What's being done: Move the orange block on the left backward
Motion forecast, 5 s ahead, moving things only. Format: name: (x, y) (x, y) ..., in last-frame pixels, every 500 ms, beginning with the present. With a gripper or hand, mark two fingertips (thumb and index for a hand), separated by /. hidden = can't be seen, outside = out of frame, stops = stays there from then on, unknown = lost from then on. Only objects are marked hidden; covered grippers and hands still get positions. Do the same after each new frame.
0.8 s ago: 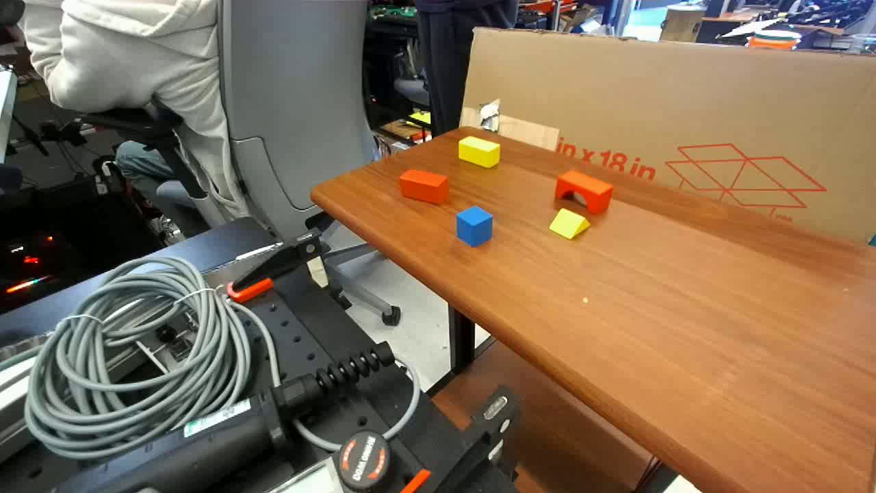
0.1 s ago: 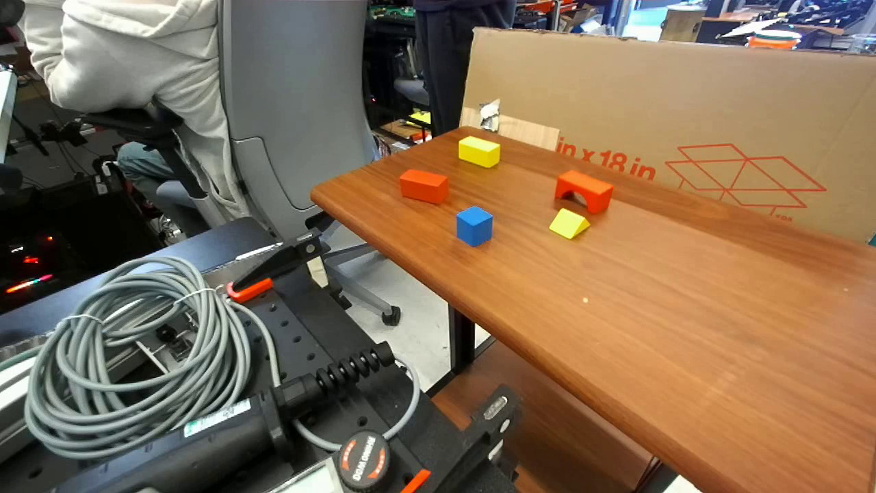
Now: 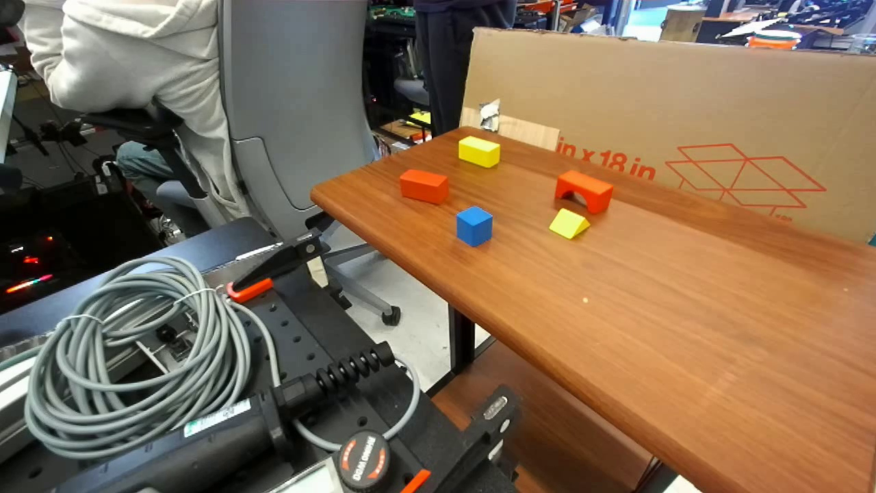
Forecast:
gripper: outside outside outside outside (400, 8)/(334, 7) (425, 82)/(362, 76) (434, 143)/(375, 131) (443, 177)/(388, 161) (446, 193)/(394, 176) (448, 194)/(398, 179) (435, 195)/(401, 185)

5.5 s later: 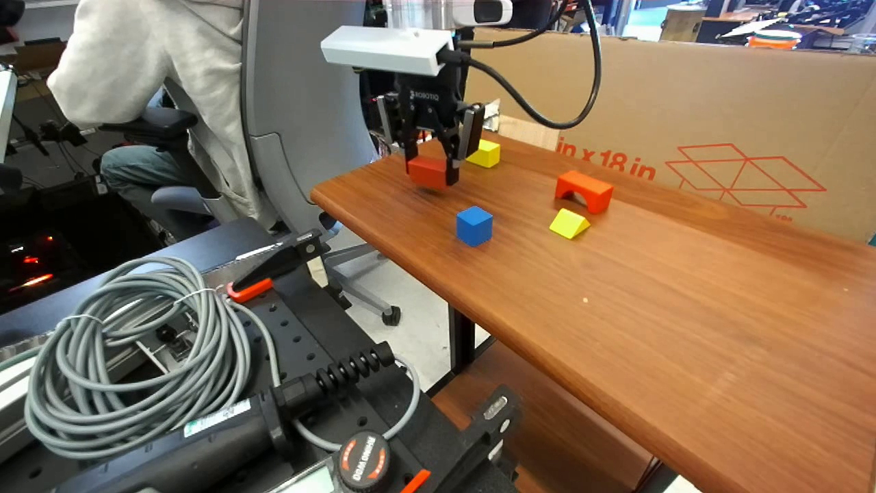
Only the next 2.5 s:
orange rectangular block: (431, 174) (456, 173) (481, 172) (494, 171) stops
human hand: outside outside outside (361, 55)/(352, 47) (357, 73)/(348, 66) (352, 90)/(344, 85)
gripper: (450, 183)/(414, 174) (493, 172)/(456, 163) (508, 186)/(472, 176) (515, 181)/(472, 169) (507, 137)/(454, 126) (497, 89)/(442, 83)

